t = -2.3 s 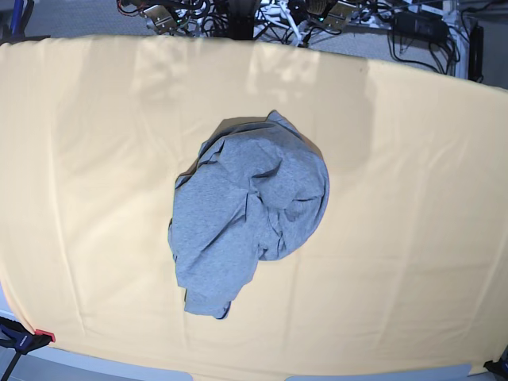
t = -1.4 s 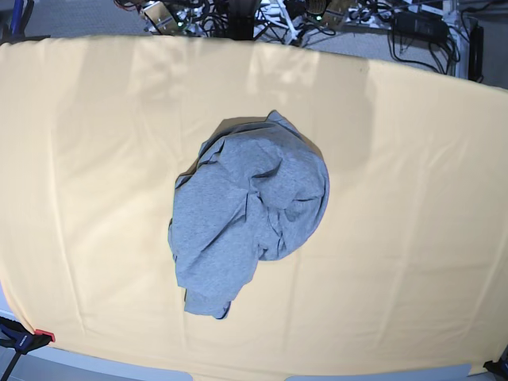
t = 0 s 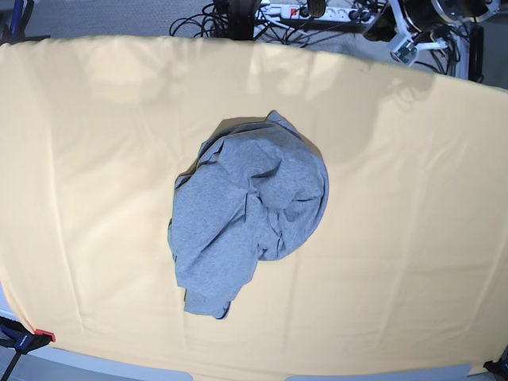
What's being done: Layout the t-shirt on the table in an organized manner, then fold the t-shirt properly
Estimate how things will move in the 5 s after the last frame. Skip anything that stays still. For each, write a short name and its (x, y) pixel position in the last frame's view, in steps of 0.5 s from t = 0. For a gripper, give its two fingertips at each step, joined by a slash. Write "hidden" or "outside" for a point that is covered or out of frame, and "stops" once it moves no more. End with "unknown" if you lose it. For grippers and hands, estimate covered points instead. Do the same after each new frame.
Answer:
grey t-shirt: (244, 206) (244, 206) (244, 206) (244, 206) (243, 207) (266, 218) (314, 227) (308, 226) (308, 226) (287, 220) (266, 213)
robot's left gripper: (374, 38)/(374, 37) (376, 84)/(376, 84) (384, 127)/(383, 127) (349, 171)/(348, 170) (320, 214)/(304, 185) (356, 247)/(355, 246) (432, 246)/(431, 244) (416, 189)/(415, 187) (429, 203)/(408, 180) (420, 202)/(400, 180) (422, 202)/(401, 180)
robot's right gripper: outside (110, 51)/(109, 51) (104, 118)/(103, 119) (89, 123)/(88, 124) (94, 119)/(93, 119) (106, 120)/(104, 121) (155, 131)/(154, 132) (188, 151)/(166, 173) (228, 184)/(211, 207) (225, 224)/(224, 226) (157, 242)/(155, 244)

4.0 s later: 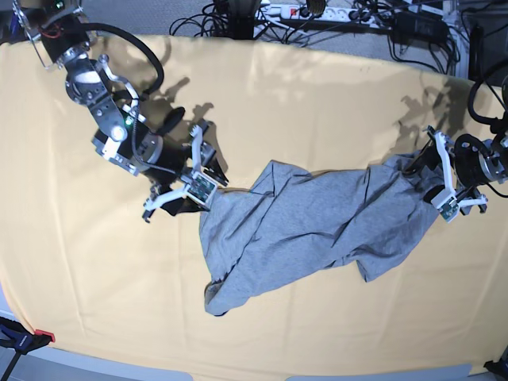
grey t-shirt: (308, 226) (287, 220) (266, 213) (243, 206) (217, 197) (225, 195) (239, 195) (248, 194) (254, 192) (256, 189) (256, 188)
robot's left gripper: (429, 203)/(408, 180) (420, 202)/(400, 180) (422, 202)/(401, 180) (423, 202)/(402, 180) (423, 202)/(402, 180) (423, 202)/(402, 180) (420, 202)/(399, 180) (420, 201)/(399, 179) (398, 192)/(380, 167) (378, 202)/(360, 177) (317, 185)/(306, 151)
robot's right gripper: (228, 184)/(211, 207) (225, 224)/(224, 226) (157, 242)/(155, 244) (49, 204)/(47, 205) (9, 194)/(6, 194) (80, 252)/(78, 253) (204, 207)/(202, 210) (289, 146)/(288, 148) (316, 158)/(315, 161) (293, 166)/(267, 208) (197, 198)/(162, 225)

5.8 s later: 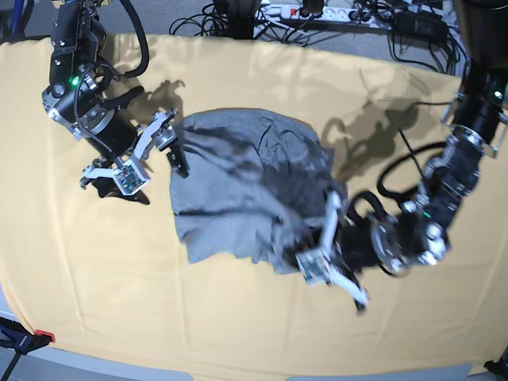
grey t-shirt: (252, 186) (285, 203) (293, 208) (273, 224) (241, 246) (224, 251) (253, 234) stops
robot's left gripper: (293, 265)/(292, 262) (381, 320)/(380, 317) (387, 323)/(386, 320) (395, 324)/(393, 321) (408, 323)/(406, 320) (415, 321)/(413, 318) (436, 327)/(429, 320) (443, 315)/(414, 291) (379, 264)/(358, 232) (432, 301)/(403, 279) (440, 297)/(410, 276)
robot's right gripper: (191, 176)/(156, 203) (240, 140)/(211, 175) (264, 142)/(233, 168) (255, 153)/(253, 155) (102, 265)/(99, 266) (91, 261)/(56, 275) (193, 192)/(162, 227) (210, 182)/(181, 220) (251, 188)/(224, 226) (290, 225)/(272, 247) (288, 210)/(270, 232)

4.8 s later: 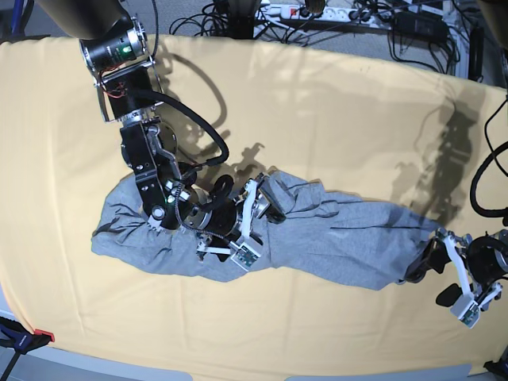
grey t-shirt: (256, 233) (256, 233) (256, 233) (248, 225) (242, 209) (244, 201) (242, 198) (242, 198) (242, 198) (239, 196) (244, 205)
robot's left gripper: (442, 303)/(412, 283) (439, 297)/(410, 277) (439, 297)/(410, 277) (436, 298)/(407, 278) (426, 299)/(397, 278) stops
robot's right gripper: (285, 222)/(265, 244) (291, 232)/(289, 234) (263, 236)/(261, 238) (167, 183)/(165, 185) (156, 98)/(154, 100) (213, 57)/(202, 77) (209, 114)/(181, 154) (187, 189)/(161, 209) (182, 195)/(180, 198) (146, 138)/(144, 140) (116, 189)/(113, 191)

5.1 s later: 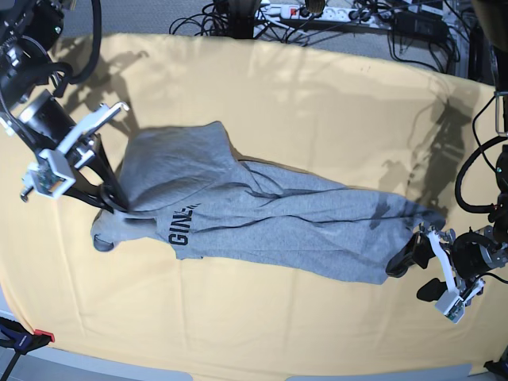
grey t-shirt: (245, 208) (251, 213) (234, 238) (231, 243) (231, 244) (231, 244) (231, 244) (230, 244) (228, 245) (224, 249) (227, 256)
robot's left gripper: (423, 298)/(394, 277) (418, 283)/(389, 262) (401, 265)/(374, 243) (390, 251)/(367, 223) (381, 240)/(360, 208) (362, 234)/(352, 217) (377, 248)/(358, 217) (386, 232)/(369, 204) (377, 246)/(376, 244) (365, 315)/(364, 313) (378, 328)/(377, 327)
robot's right gripper: (129, 204)/(126, 206) (184, 270)/(182, 272) (143, 348)/(141, 349) (168, 363)/(139, 376) (181, 296)/(160, 310) (93, 318)/(92, 318) (14, 284)/(14, 285) (4, 280)/(4, 281) (4, 280)/(4, 281) (13, 265)/(12, 266) (42, 219)/(42, 219)

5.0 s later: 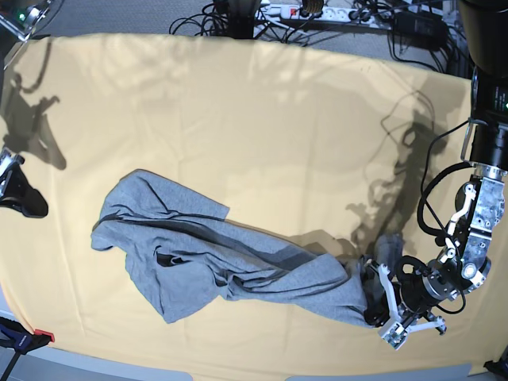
grey t-shirt: (227, 256) (232, 260) (235, 258) (234, 257) (233, 257) (232, 256) (223, 240) (214, 223) (212, 220) stops
robot's left gripper: (378, 328)/(377, 327) (409, 359)/(382, 346) (463, 350)/(435, 346) (442, 349)/(414, 342) (440, 347)/(412, 341) (418, 337)/(392, 325) (374, 325)/(354, 306) (377, 312)/(356, 294) (366, 278)/(351, 259) (356, 261)/(339, 242) (359, 317)/(359, 317)
robot's right gripper: (42, 219)/(42, 219) (96, 190)/(95, 190) (173, 159)/(159, 176) (176, 173)/(161, 191) (165, 180)/(161, 184) (150, 189)/(149, 191) (117, 111)/(117, 113) (105, 102)/(94, 133) (95, 181)/(65, 215) (120, 174)/(88, 204) (107, 183)/(95, 195)

